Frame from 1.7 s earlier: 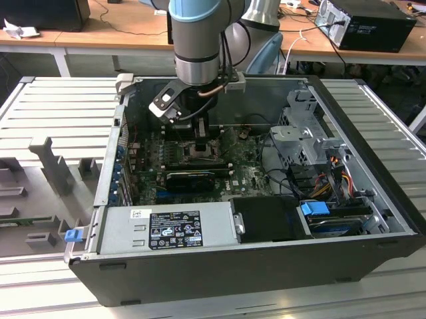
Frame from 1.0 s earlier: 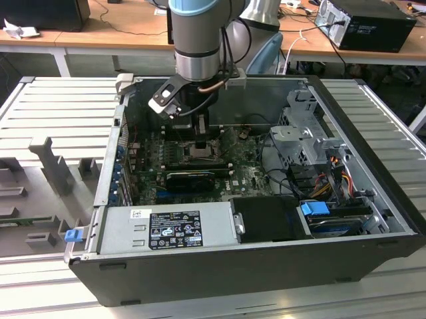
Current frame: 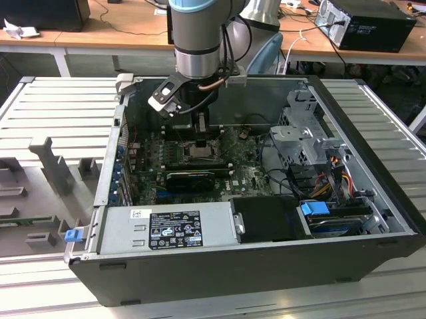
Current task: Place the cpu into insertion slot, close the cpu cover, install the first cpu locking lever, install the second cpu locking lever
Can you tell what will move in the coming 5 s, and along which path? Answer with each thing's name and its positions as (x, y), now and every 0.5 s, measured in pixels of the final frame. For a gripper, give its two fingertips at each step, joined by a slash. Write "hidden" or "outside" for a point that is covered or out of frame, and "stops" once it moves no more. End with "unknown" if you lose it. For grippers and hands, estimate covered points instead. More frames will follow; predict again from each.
gripper: (201, 147)/(201, 146) (201, 146)/(201, 146) (201, 145)/(201, 145) (201, 143)/(201, 143) (204, 143)/(204, 143) (204, 142)/(204, 142) (208, 142)/(207, 142) (209, 141)/(209, 141) (209, 141)/(209, 141) (211, 141)/(211, 140) (211, 138)/(211, 138)

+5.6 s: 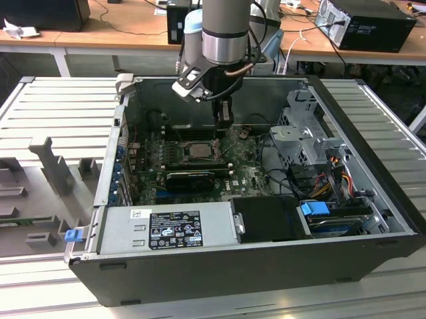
gripper: (219, 137)/(219, 137) (220, 134)/(220, 134) (222, 134)/(222, 134) (227, 133)/(227, 133) (228, 132)/(228, 132) (228, 132)/(228, 132) (229, 132)/(229, 132) (230, 132)/(230, 132) (238, 131)/(237, 131) (243, 134)/(243, 134) (242, 138)/(242, 138)

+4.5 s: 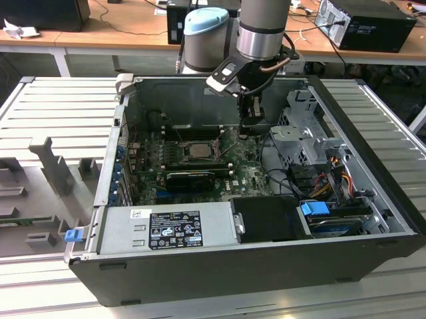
gripper: (243, 134)/(243, 134) (242, 138)/(242, 138) (238, 138)/(238, 138) (233, 139)/(233, 138) (230, 139)/(230, 138) (229, 139)/(229, 138) stops

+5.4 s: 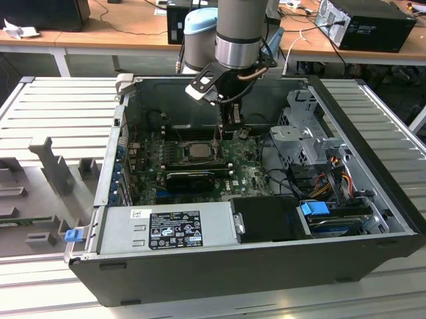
metal cpu locking lever: (218, 146) (217, 146) (216, 146) (216, 146) (215, 146) (215, 146) (214, 146) (213, 146) (212, 147) stops
gripper: (226, 139)/(226, 139) (225, 140)/(225, 139) (223, 140)/(223, 139) (222, 140)/(222, 140) (220, 140)/(220, 140) (220, 140)/(220, 140) (220, 140)/(220, 140) (217, 140)/(217, 140) (214, 141)/(214, 140) (209, 142)/(209, 141) (208, 142)/(208, 142)

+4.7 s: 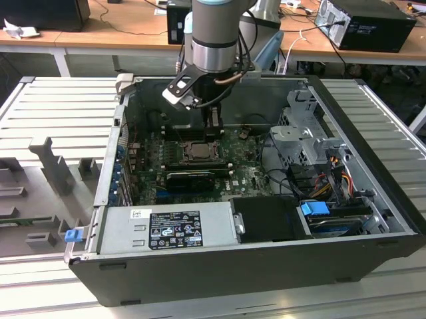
gripper: (209, 142)/(209, 142) (208, 142)/(207, 142) (206, 142)/(206, 142) (205, 142)/(205, 142) (205, 142)/(205, 142) (205, 142)/(205, 141) (206, 140)/(206, 139) (206, 132)/(206, 132) (207, 127)/(207, 126) stops

